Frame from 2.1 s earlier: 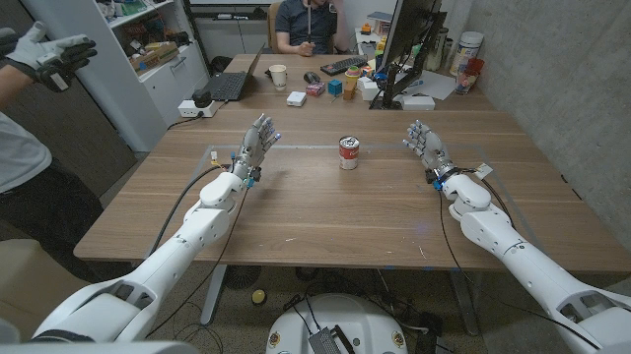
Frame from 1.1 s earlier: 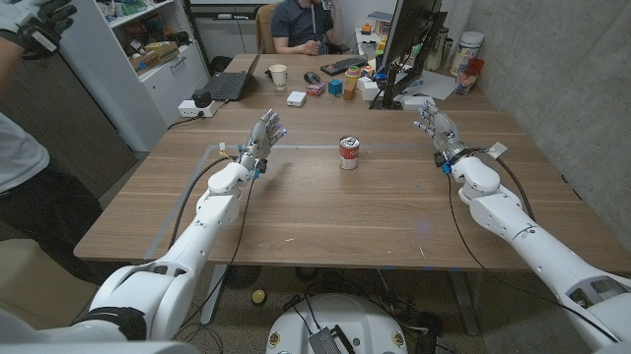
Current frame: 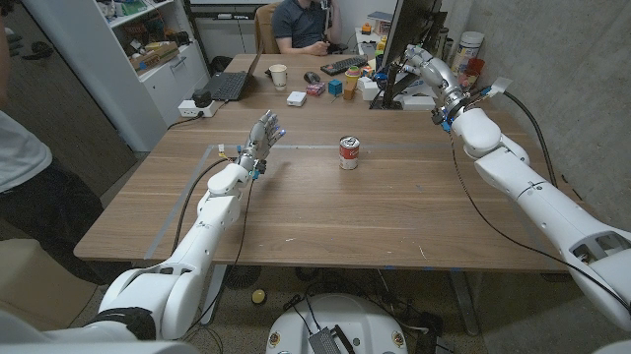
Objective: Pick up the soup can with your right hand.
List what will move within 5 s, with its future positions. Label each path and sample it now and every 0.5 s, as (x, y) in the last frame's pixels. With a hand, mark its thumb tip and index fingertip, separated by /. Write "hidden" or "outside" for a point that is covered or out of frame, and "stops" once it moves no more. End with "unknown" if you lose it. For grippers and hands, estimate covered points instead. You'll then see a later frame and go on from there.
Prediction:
right robot hand: (401, 65)/(406, 48) (393, 49)/(399, 36) (379, 59)/(390, 43) (366, 70)/(380, 49) (359, 80)/(371, 56) (354, 91)/(362, 63) (348, 101)/(354, 71) (342, 110)/(348, 81) (339, 118)/(342, 90) (336, 127)/(337, 100) (335, 134)/(336, 108)

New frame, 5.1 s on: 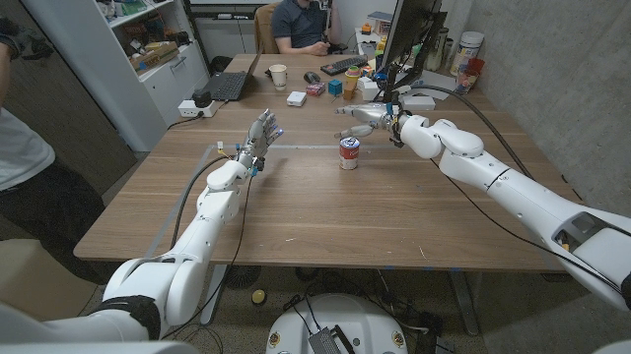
red and white soup can: (349, 152) (349, 152) (349, 152) (349, 152) (348, 153) (347, 155) (349, 159) (351, 162) (348, 158) (347, 146) (349, 134)
right robot hand: (335, 136)/(335, 110) (335, 142)/(334, 117) (334, 149)/(332, 124) (334, 154)/(329, 131) (333, 159)/(327, 137) (337, 161)/(324, 143) (343, 164)/(328, 154) (344, 165)/(334, 160) (340, 163)/(335, 156) (339, 153)/(334, 146) (340, 140)/(336, 132)
gloved human hand on the right: (30, 51)/(47, 41) (31, 53)/(50, 45) (32, 55)/(52, 48) (33, 57)/(53, 53) (33, 60)/(52, 60) (33, 63)/(53, 67) (33, 68)/(46, 77) (30, 70)/(37, 79) (25, 63)/(31, 69) (20, 50)/(27, 53) outside

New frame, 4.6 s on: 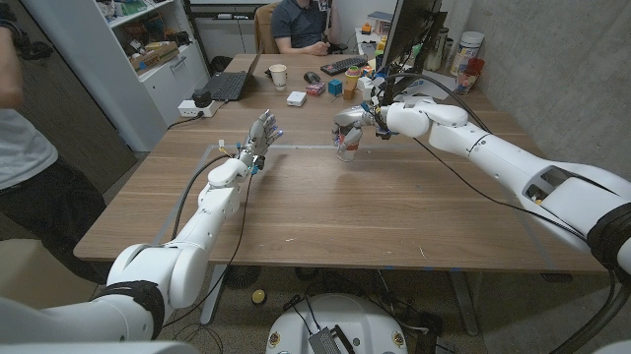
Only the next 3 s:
red and white soup can: (347, 144) (349, 131) (352, 119) (354, 106) (355, 102) (357, 98) (358, 95)
right robot hand: (339, 150)/(334, 144) (341, 138)/(337, 129) (342, 125)/(339, 114) (344, 112)/(342, 99) (346, 108)/(344, 95) (349, 104)/(345, 90) (350, 101)/(346, 88)

